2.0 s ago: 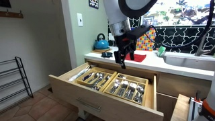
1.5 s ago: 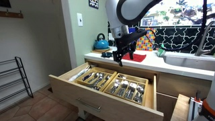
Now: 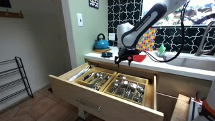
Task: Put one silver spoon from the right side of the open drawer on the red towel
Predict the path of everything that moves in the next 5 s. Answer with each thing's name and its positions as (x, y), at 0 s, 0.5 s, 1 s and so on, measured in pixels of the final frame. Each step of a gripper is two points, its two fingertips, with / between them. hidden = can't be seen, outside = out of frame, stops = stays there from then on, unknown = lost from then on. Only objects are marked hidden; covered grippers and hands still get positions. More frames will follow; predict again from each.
gripper: (129, 65)/(119, 67) (128, 66)/(119, 68) (128, 69)/(119, 72) (126, 71)/(118, 74) (123, 73)/(116, 75) (120, 74)/(117, 75) (121, 74)/(117, 75) (121, 74)/(117, 75) (123, 75)/(119, 76) (122, 76)/(121, 76) (122, 74)/(121, 74)

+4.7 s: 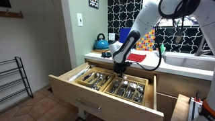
silver spoon: (130, 80) (130, 78) (129, 72) (128, 65) (129, 60) (133, 55) (134, 53) (135, 53) (137, 54) (136, 54) (134, 54)
gripper: (122, 76)/(121, 76) (121, 72)/(121, 73) (119, 66)/(119, 67) (117, 58)/(117, 58) (121, 50)/(120, 50) (126, 46)/(126, 46) (127, 45)/(127, 45) (130, 45)/(129, 45) (132, 45)/(131, 46) (134, 47)/(134, 47) (135, 48)/(135, 48)

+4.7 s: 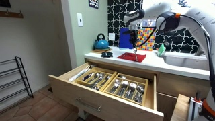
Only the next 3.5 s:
silver spoon: (136, 54) (133, 54) (130, 54) stops
gripper: (135, 48)/(134, 48) (135, 48)/(135, 48) (135, 49)/(135, 49) (136, 50)/(136, 50) (136, 51)/(136, 51) (135, 51)/(135, 51) (134, 47)/(134, 46) (130, 40)/(127, 39)

